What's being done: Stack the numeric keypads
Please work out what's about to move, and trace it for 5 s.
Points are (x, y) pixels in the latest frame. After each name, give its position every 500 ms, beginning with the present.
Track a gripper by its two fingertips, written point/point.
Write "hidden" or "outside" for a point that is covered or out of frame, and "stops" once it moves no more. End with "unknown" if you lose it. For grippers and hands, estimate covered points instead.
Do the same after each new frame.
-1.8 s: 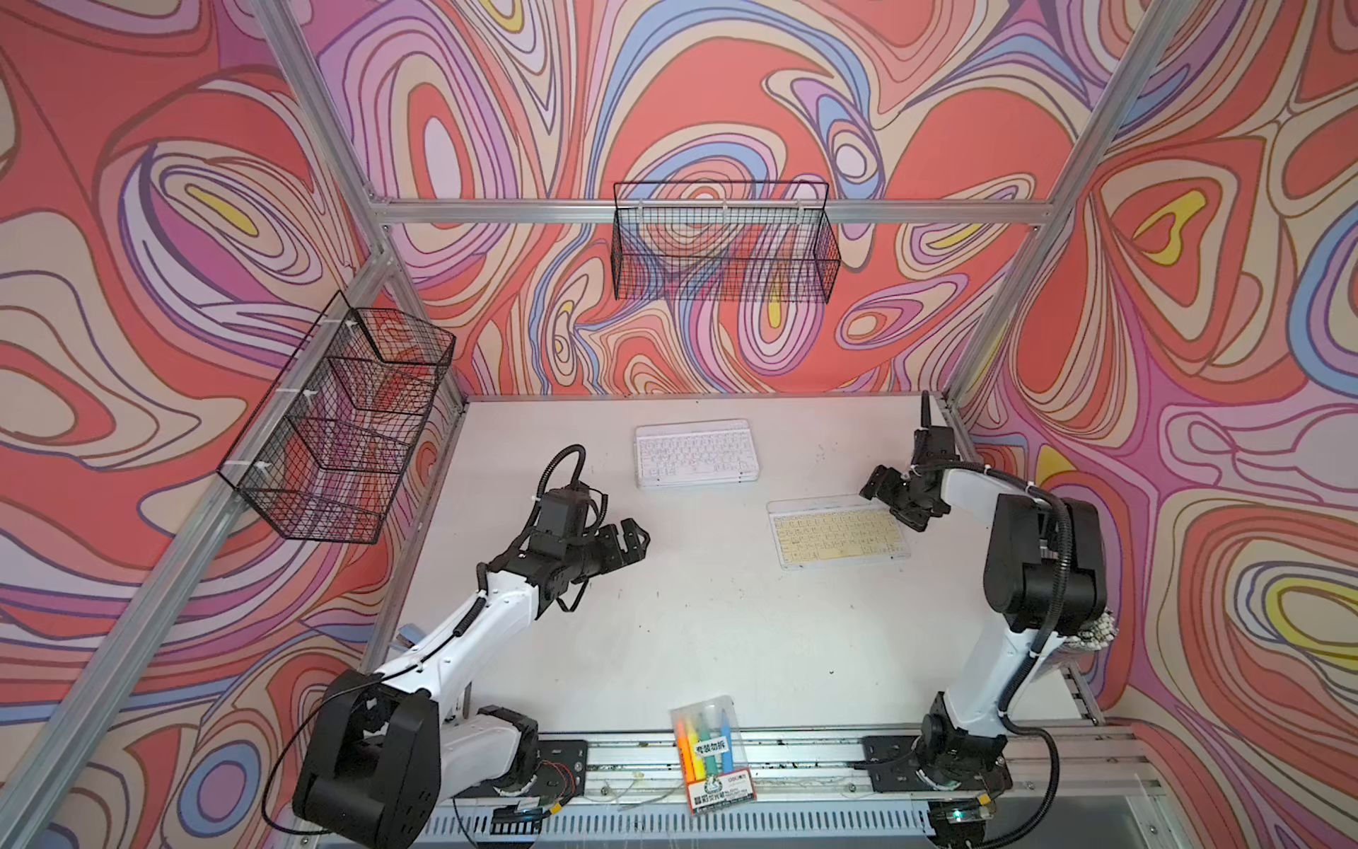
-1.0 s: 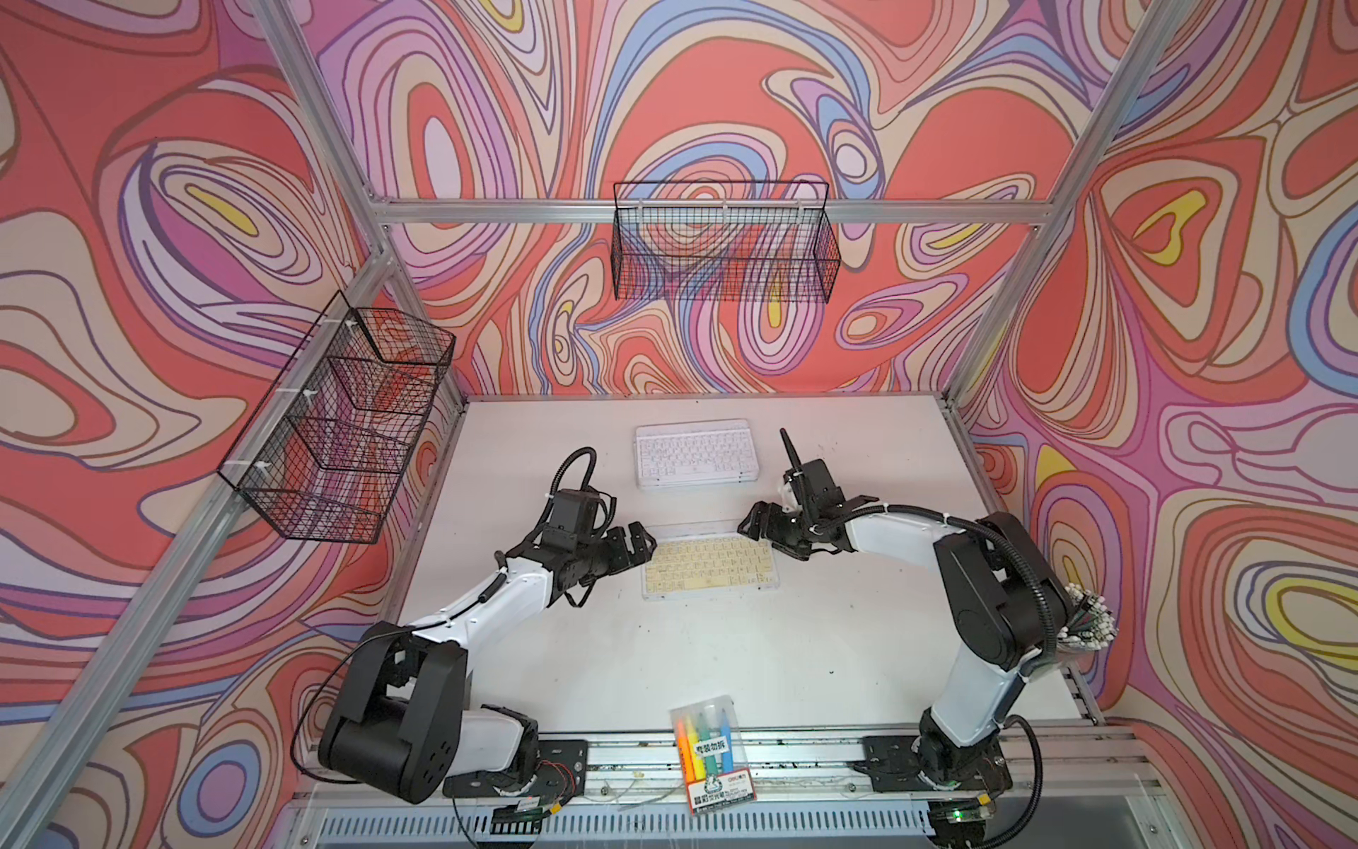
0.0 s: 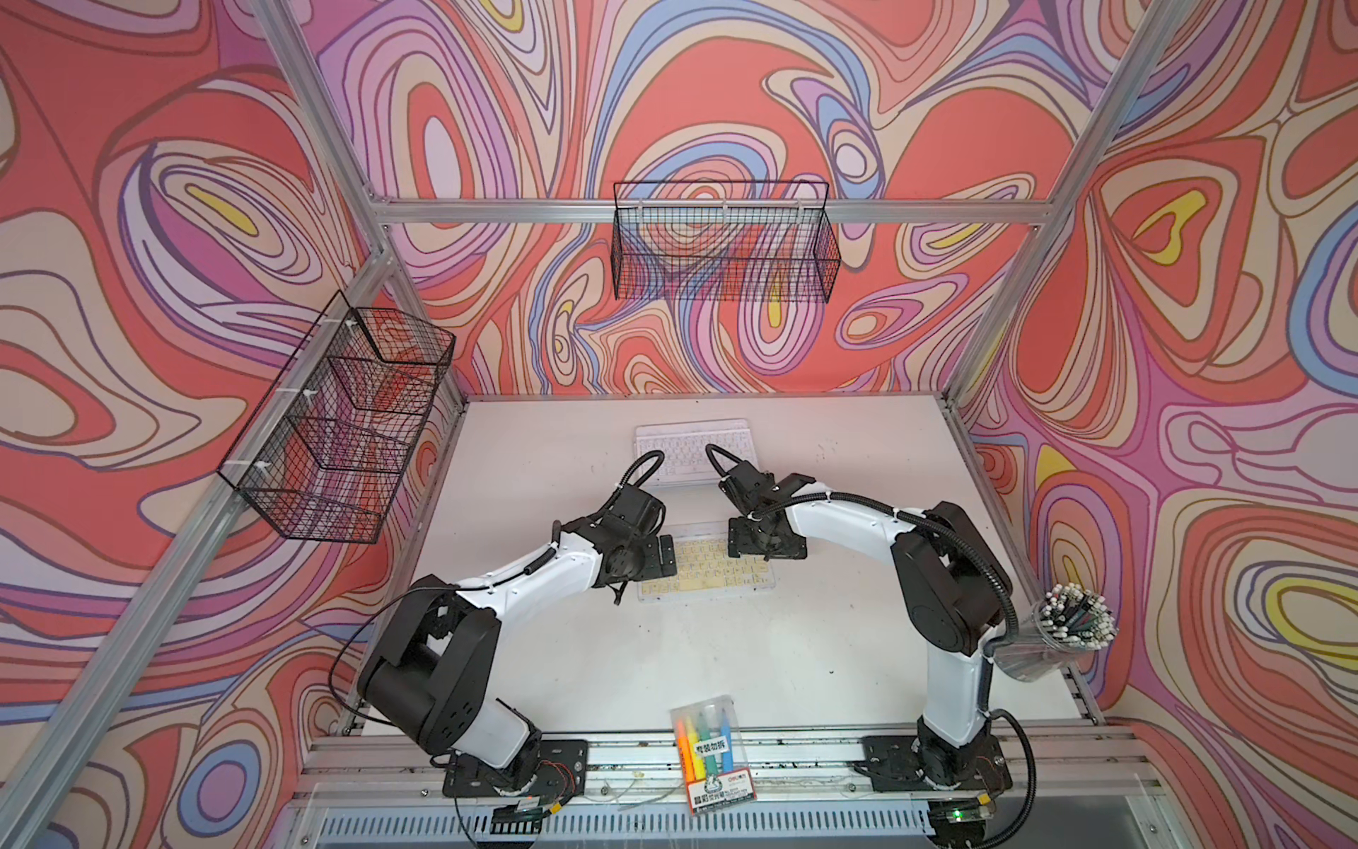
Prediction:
robot's left gripper: (618, 569)/(669, 560) (627, 569)/(674, 560) (634, 572)/(678, 564) (640, 570)/(683, 561) (641, 561)/(679, 549) (638, 554)/(671, 541) (634, 550)/(665, 538) (631, 549)/(662, 536) stops
robot's right gripper: (740, 548)/(786, 549) (733, 551)/(773, 552) (734, 551)/(772, 554) (733, 547)/(768, 553) (739, 543)/(768, 553) (746, 539)/(765, 555) (749, 532)/(760, 549) stops

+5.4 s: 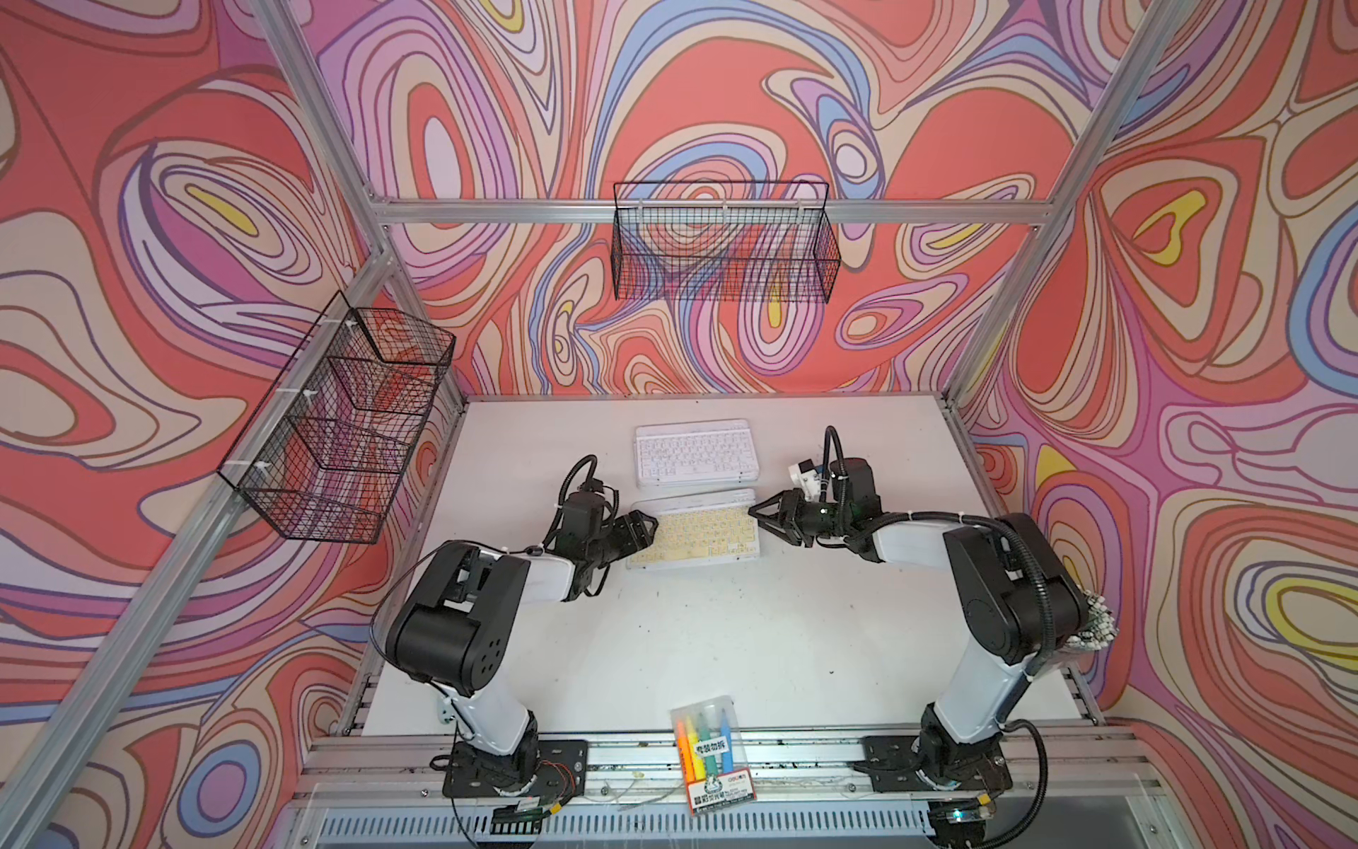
keyboard with yellow keys: (692, 529) (707, 518) (708, 521) (710, 524) (709, 520) (701, 489) (693, 458) (690, 447) stops
robot's left gripper: (633, 538)/(660, 525) (654, 547)/(678, 535) (653, 552)/(676, 539) (648, 560)/(672, 546) (638, 570)/(665, 555) (631, 559)/(659, 544) (621, 551)/(649, 536) stops
robot's right gripper: (747, 512)/(754, 522) (725, 511)/(731, 519) (731, 518)/(744, 529) (744, 522)/(753, 528) (750, 527)/(751, 527) (744, 509)/(744, 510) (734, 460)/(734, 460) (728, 443)/(728, 444) (735, 436)/(735, 436) (735, 443)/(735, 444) (735, 441)/(739, 449)

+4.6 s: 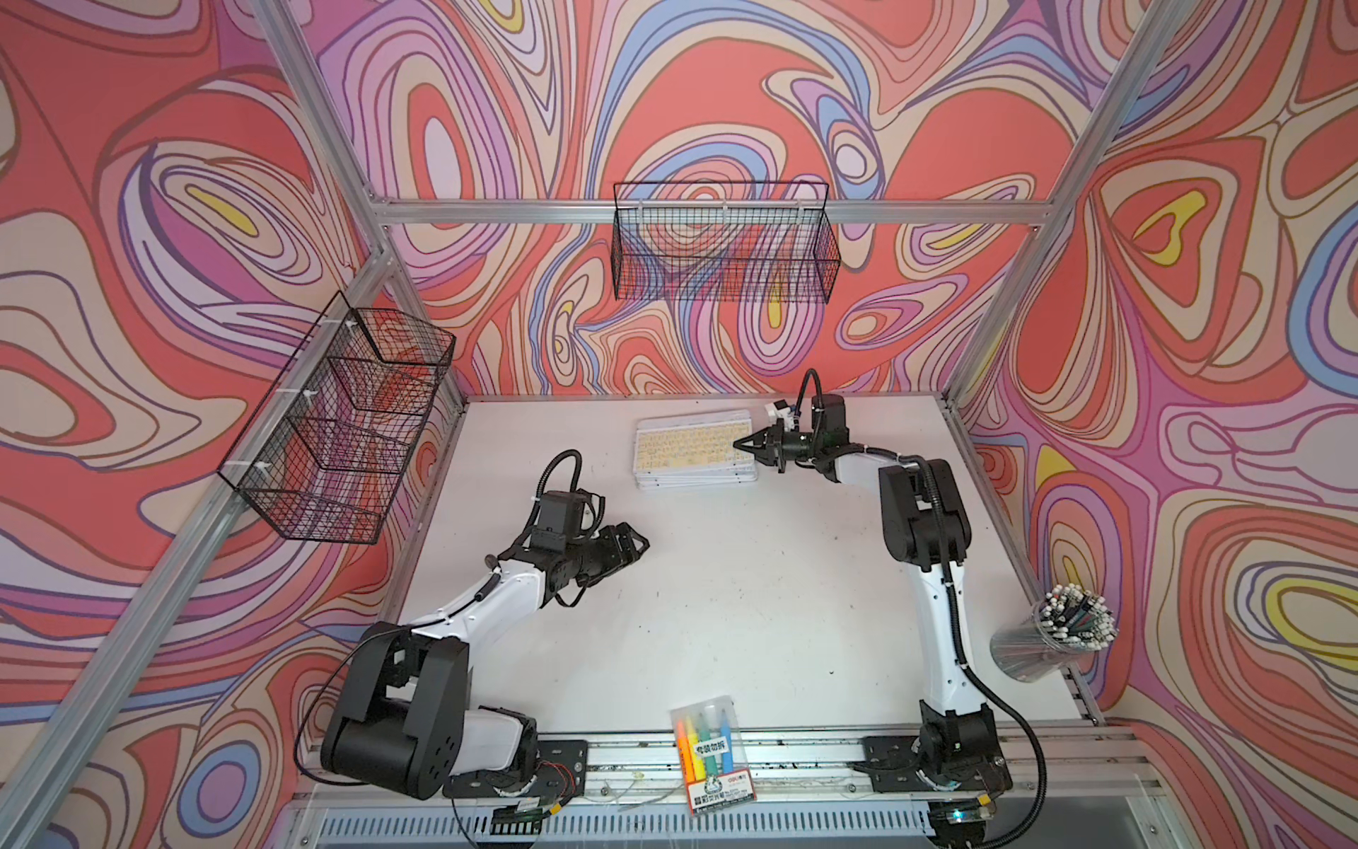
robot's left gripper: (619, 560)/(647, 543) (617, 561)/(649, 542) (616, 561)/(650, 542) (614, 565)/(649, 545) (606, 558)/(642, 539) (603, 560)/(639, 541) (603, 566)/(639, 546) (601, 570)/(638, 549) (554, 545)/(608, 534) (528, 517)/(585, 510) (523, 520)/(578, 515)
robot's right gripper: (735, 444)/(735, 444) (736, 440)/(740, 449) (744, 434)/(753, 446) (773, 413)/(787, 426) (782, 444)/(789, 450) (768, 453)/(771, 457) (757, 453)/(760, 455) (761, 458)/(768, 463) (793, 469)/(833, 477) (840, 486)/(892, 488) (844, 508)/(893, 511)

